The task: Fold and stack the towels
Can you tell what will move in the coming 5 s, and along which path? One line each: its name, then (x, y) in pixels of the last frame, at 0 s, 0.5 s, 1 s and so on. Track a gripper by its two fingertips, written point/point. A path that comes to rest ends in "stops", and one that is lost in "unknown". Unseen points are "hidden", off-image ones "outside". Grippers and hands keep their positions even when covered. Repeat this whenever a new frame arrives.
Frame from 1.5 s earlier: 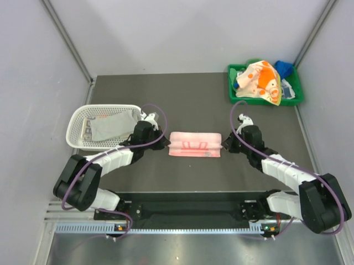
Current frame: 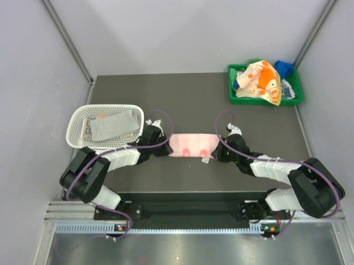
pink towel: (194, 145) (194, 145) (194, 145) (195, 145) (176, 137) (154, 128) (134, 123) (120, 124) (114, 126) stops
robot's left gripper: (171, 151)/(172, 151) (163, 141)/(172, 139) (166, 145)/(177, 143) (177, 145)/(180, 144) (172, 141)/(172, 141) (141, 121)/(141, 121) (109, 120)/(110, 120) (94, 125)/(96, 124) (88, 128)/(101, 121) (108, 118)/(123, 111) (142, 125)/(157, 122)
robot's right gripper: (212, 154)/(215, 154) (212, 153)/(215, 153) (213, 152)/(215, 153) (213, 152)/(216, 152) (208, 139)/(216, 139) (207, 142)/(216, 141) (204, 143)/(213, 142) (203, 142)/(211, 141) (203, 143)/(211, 141) (201, 135)/(211, 133) (229, 89)/(239, 92)

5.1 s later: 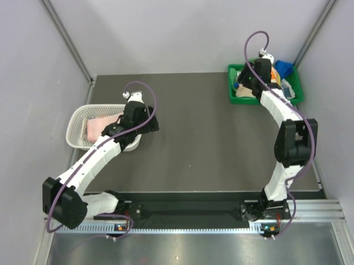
robot's right gripper: (237, 79)/(247, 82) (245, 81)/(249, 83) (248, 77)/(250, 78) (255, 62)/(260, 64) (238, 68)/(246, 71) (235, 81)/(241, 83) (237, 88)/(244, 89) (236, 88)/(243, 88) (239, 88)/(246, 88) (240, 88)/(246, 89) (246, 87)/(247, 87)

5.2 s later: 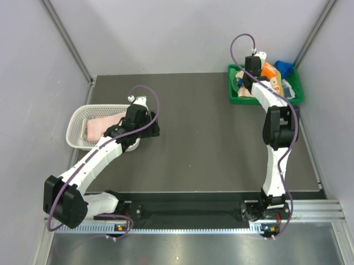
orange fox-print towel: (261, 81) (260, 77) (257, 64) (229, 119) (209, 153) (201, 163) (200, 163) (193, 163) stops
robot's left gripper: (146, 131)/(159, 129) (146, 131)/(159, 129) (147, 131)/(160, 129) (148, 127)/(160, 125) (159, 131)/(170, 128) (188, 138)/(200, 139) (189, 154)/(198, 157) (182, 165)/(183, 165) (189, 135)/(200, 136) (203, 142)/(212, 146) (206, 144)/(214, 147)
robot's right gripper: (250, 80)/(250, 80) (258, 62)/(258, 62) (266, 44)/(266, 44) (229, 95)/(230, 95) (190, 169)/(199, 166) (222, 166)/(232, 170) (228, 160)/(232, 163) (210, 112)/(210, 112) (220, 140)/(227, 141) (218, 158)/(224, 160) (219, 157)/(219, 157)

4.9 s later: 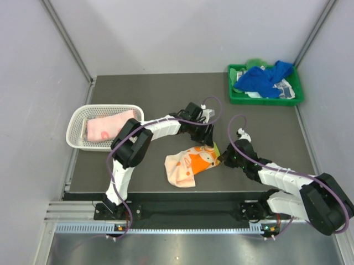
orange fox-print towel: (192, 163) (192, 162) (194, 155) (196, 142) (197, 136) (196, 140) (194, 142) (194, 142) (194, 143) (194, 144) (194, 146)
robot's left gripper: (206, 144)/(213, 147) (209, 142)/(215, 144) (209, 139)/(212, 140) (203, 127)/(203, 127) (196, 104)/(196, 104) (173, 150)/(173, 150) (173, 153)/(173, 153) (173, 153)/(173, 153) (169, 152)/(175, 151) (167, 156)/(175, 155) (164, 178)/(173, 176)
robot's right gripper: (219, 158)/(219, 158) (219, 153)/(219, 153) (219, 149)/(219, 149) (217, 130)/(217, 130) (217, 105)/(217, 105) (212, 145)/(213, 145) (208, 150)/(216, 150) (209, 153)/(216, 153) (212, 152)/(212, 152) (215, 151)/(215, 152) (215, 153)/(216, 153)

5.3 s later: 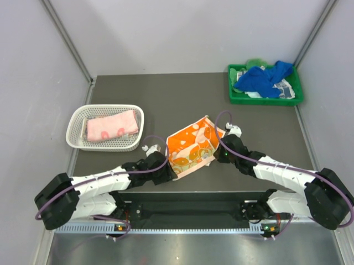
orange fox-print towel: (194, 147) (195, 145) (200, 132) (208, 117) (202, 121) (192, 120) (188, 122) (188, 128) (188, 131) stops
robot's left gripper: (168, 180)/(177, 176) (173, 177)/(173, 176) (179, 145)/(179, 145) (178, 95)/(178, 95) (174, 93)/(174, 93) (170, 83)/(170, 83) (172, 87)/(172, 87) (169, 109)/(169, 109) (165, 128)/(165, 128) (163, 132)/(163, 132) (162, 138)/(162, 138)
robot's right gripper: (215, 154)/(215, 154) (215, 153)/(215, 153) (219, 132)/(220, 132) (250, 86)/(251, 86) (244, 81)/(245, 81) (209, 79)/(210, 79) (207, 80)/(207, 80) (215, 119)/(215, 119) (212, 136)/(212, 136) (210, 140)/(210, 140) (210, 145)/(211, 145)

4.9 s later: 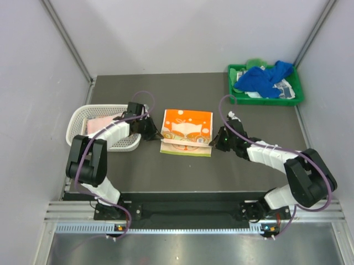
robot's left gripper: (162, 138)/(162, 138) (161, 140)/(161, 140) (162, 147)/(162, 147) (161, 149)/(162, 148) (159, 141)/(163, 140) (171, 131)/(174, 129) (174, 123)/(177, 122) (177, 124)/(179, 122) (180, 122)/(183, 121) (174, 115)/(177, 114) (169, 114)/(173, 112)
robot's right gripper: (211, 144)/(211, 144) (210, 147)/(210, 147) (210, 152)/(210, 152) (209, 153)/(210, 153) (211, 150)/(216, 151) (200, 128)/(204, 128) (196, 123)/(198, 124) (203, 117)/(206, 118) (210, 115)/(212, 116) (211, 116)/(213, 116) (212, 115)/(215, 115)

